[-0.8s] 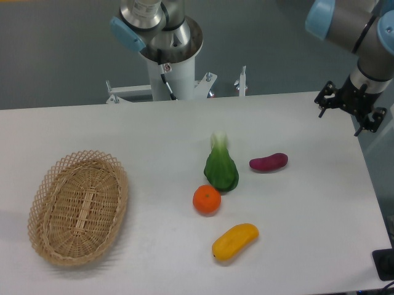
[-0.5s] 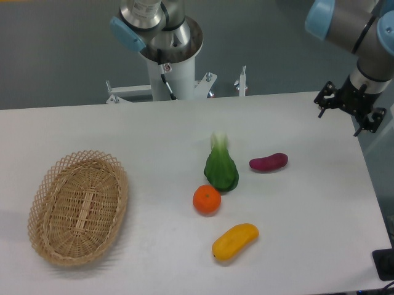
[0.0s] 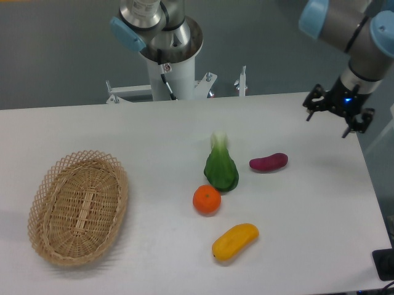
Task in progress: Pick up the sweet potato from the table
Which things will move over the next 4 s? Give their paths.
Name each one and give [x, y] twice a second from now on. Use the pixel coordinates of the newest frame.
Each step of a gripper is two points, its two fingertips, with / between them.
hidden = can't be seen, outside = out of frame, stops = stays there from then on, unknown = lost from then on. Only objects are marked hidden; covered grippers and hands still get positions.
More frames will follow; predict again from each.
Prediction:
purple sweet potato: [268, 162] [268, 162] [268, 162] [268, 162] [268, 162] [267, 162] [269, 159] [278, 154] [292, 149]
gripper: [344, 136]/[310, 121] [293, 134]/[263, 119] [280, 159]/[251, 143] [281, 163]/[256, 143] [280, 169]/[258, 148] [274, 169]/[258, 154] [269, 163]/[264, 159] [282, 154]/[277, 150] [298, 149]/[293, 146]

